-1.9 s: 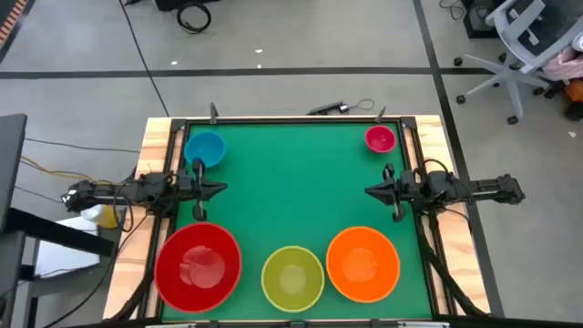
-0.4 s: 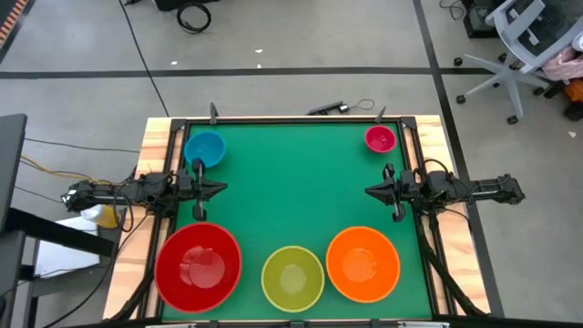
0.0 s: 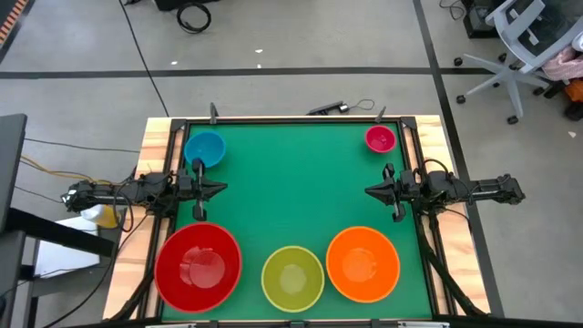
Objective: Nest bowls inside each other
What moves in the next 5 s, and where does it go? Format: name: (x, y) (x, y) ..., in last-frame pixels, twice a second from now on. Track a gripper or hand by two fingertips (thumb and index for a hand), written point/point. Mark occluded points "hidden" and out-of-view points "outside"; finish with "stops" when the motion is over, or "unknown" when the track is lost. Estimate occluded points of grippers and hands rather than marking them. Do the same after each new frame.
orange bowl: (363, 264) (363, 264) (363, 264) (363, 264) (363, 264) (359, 258) (351, 242) (316, 221) (269, 216) (236, 240) (220, 248)
robot's left gripper: (227, 186)/(227, 187) (225, 183)/(225, 184) (225, 179)/(225, 180) (231, 184)/(231, 188) (236, 193)/(236, 197) (241, 192)/(242, 195) (251, 193)/(251, 197) (236, 159)/(239, 162) (230, 150)/(233, 152) stops
robot's right gripper: (365, 191)/(365, 190) (375, 162)/(375, 161) (359, 186)/(359, 185) (355, 211)/(356, 202) (364, 238)/(366, 228) (364, 239)/(364, 237) (358, 227)/(358, 226) (326, 173)/(327, 172) (279, 188)/(279, 187) (243, 209)/(243, 208) (220, 224)/(220, 223)

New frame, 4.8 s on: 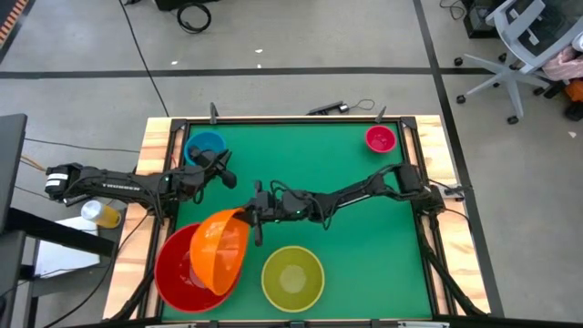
orange bowl: (220, 251) (220, 244) (220, 238) (240, 217) (271, 186) (282, 172) (272, 173) (237, 194) (199, 236) (196, 255) (200, 251)
large red bowl: (198, 267) (198, 267) (198, 267) (199, 267) (199, 267) (199, 267) (199, 267) (199, 266) (200, 263) (201, 258) (205, 252)
robot's left gripper: (229, 150)/(232, 152) (229, 151)/(232, 153) (227, 150)/(230, 152) (227, 157)/(231, 162) (249, 149)/(259, 165) (263, 147)/(271, 161) (262, 152)/(262, 153) (226, 160)/(226, 161) (201, 207)/(201, 207) (205, 222)/(205, 223) (208, 215)/(208, 220)
robot's right gripper: (227, 214)/(227, 213) (217, 230)/(217, 229) (215, 215)/(215, 214) (281, 174)/(281, 173) (302, 158)/(302, 157) (304, 154)/(304, 153) (298, 159)/(303, 154) (322, 158)/(330, 148) stops

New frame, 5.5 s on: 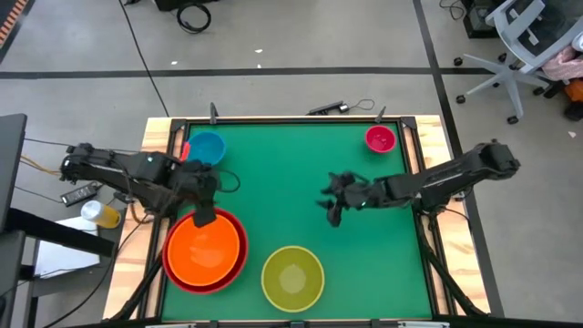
lime green bowl: (292, 279) (292, 279) (292, 279) (293, 279) (296, 276) (297, 254) (292, 207) (290, 192) (288, 185) (288, 179) (275, 196)
passerby's hand: outside outside outside (536, 66)/(526, 69) (563, 170)/(552, 171) (572, 211)/(565, 216) outside outside outside outside outside
robot's left gripper: (216, 193)/(218, 202) (235, 192)/(238, 201) (231, 208)/(233, 218) (242, 227)/(244, 236) (248, 232)/(250, 242) (255, 220)/(257, 230) (262, 183)/(265, 192) (267, 168)/(272, 180) (271, 157)/(276, 167) (269, 162)/(269, 162) (263, 175)/(263, 175)
robot's right gripper: (316, 204)/(320, 194) (301, 238)/(305, 228) (302, 243)/(306, 232) (305, 256)/(309, 245) (309, 261)/(311, 256) (306, 229)/(306, 228) (308, 185)/(309, 184) (310, 165)/(311, 164) (307, 167)/(308, 166) (305, 171)/(311, 165) (309, 180)/(318, 167)

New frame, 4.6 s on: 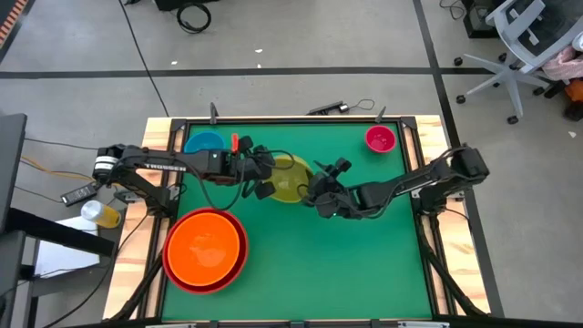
lime green bowl: (288, 179) (271, 200) (241, 221) (205, 244) (201, 253) stops
robot's left gripper: (266, 163)/(267, 163) (262, 179)/(262, 180) (229, 193)/(229, 194) (201, 216)/(201, 217) (197, 227)/(197, 229) (199, 221)/(203, 232) (207, 209)/(210, 220) (215, 169)/(221, 178) (210, 155)/(218, 164) (218, 152)/(224, 161) (219, 152)/(226, 160)
robot's right gripper: (308, 169)/(315, 161) (313, 179)/(323, 166) (323, 178)/(333, 166) (324, 176)/(335, 164) (329, 174)/(339, 163) (338, 163)/(347, 154) (307, 178)/(314, 170) (265, 181)/(271, 174) (238, 169)/(245, 164) (251, 175)/(258, 170) (271, 162)/(278, 157)

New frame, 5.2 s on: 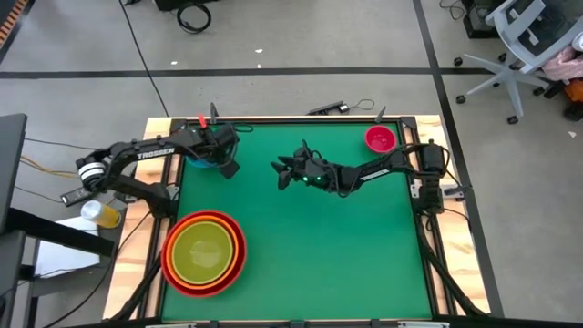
blue bowl: (205, 149) (207, 151) (217, 153) (236, 156) (248, 160) (251, 161) (254, 161) (258, 161) (261, 162) (264, 162) (266, 163)
robot's left gripper: (220, 154)/(226, 160) (224, 160)/(227, 164) (223, 168)/(223, 168) (237, 176)/(237, 176) (246, 176)/(246, 177) (247, 177)/(247, 177) (251, 175)/(251, 176) (255, 170)/(255, 170) (257, 171)/(256, 172) (260, 174)/(260, 175) (258, 167)/(265, 177)
robot's right gripper: (272, 163)/(279, 158) (271, 163)/(277, 158) (272, 162)/(278, 156) (271, 159)/(277, 152) (269, 163)/(275, 154) (271, 153)/(278, 142) (273, 158)/(280, 147) (277, 153)/(285, 142) (277, 153)/(284, 144) (284, 144)/(285, 143) (283, 140)/(284, 139)

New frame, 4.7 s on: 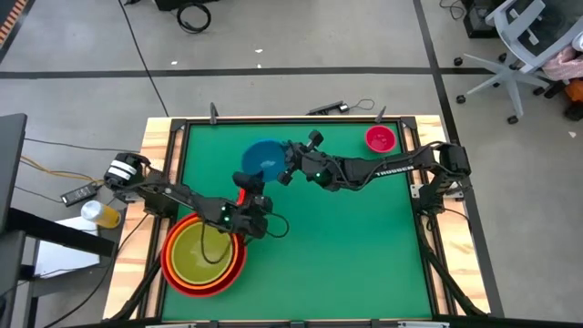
orange bowl: (202, 252) (202, 252) (202, 252) (202, 252) (200, 256) (198, 267) stops
lime green bowl: (201, 253) (201, 253) (201, 253) (201, 253) (200, 255) (199, 266) stops
blue bowl: (265, 161) (267, 164) (268, 167) (270, 170) (242, 197) (216, 230) (204, 259) (202, 268) stops
large red bowl: (203, 253) (203, 253) (203, 253) (203, 253) (199, 258) (198, 268) (198, 274) stops
robot's left gripper: (262, 173)/(265, 178) (255, 165)/(265, 177) (244, 151)/(258, 162) (255, 156)/(256, 157) (250, 178)/(250, 178) (214, 201)/(214, 202) (202, 249)/(202, 250) (203, 247)/(205, 256) (192, 228)/(196, 239) (200, 216)/(205, 227) (213, 206)/(218, 217)
robot's right gripper: (283, 141)/(284, 140) (286, 136)/(287, 135) (283, 146)/(284, 145) (283, 159)/(285, 156) (294, 173)/(306, 161) (302, 177)/(311, 166) (312, 181)/(319, 170) (333, 173)/(341, 163) (359, 154)/(367, 146) (369, 149)/(378, 143) (371, 150)/(374, 148)

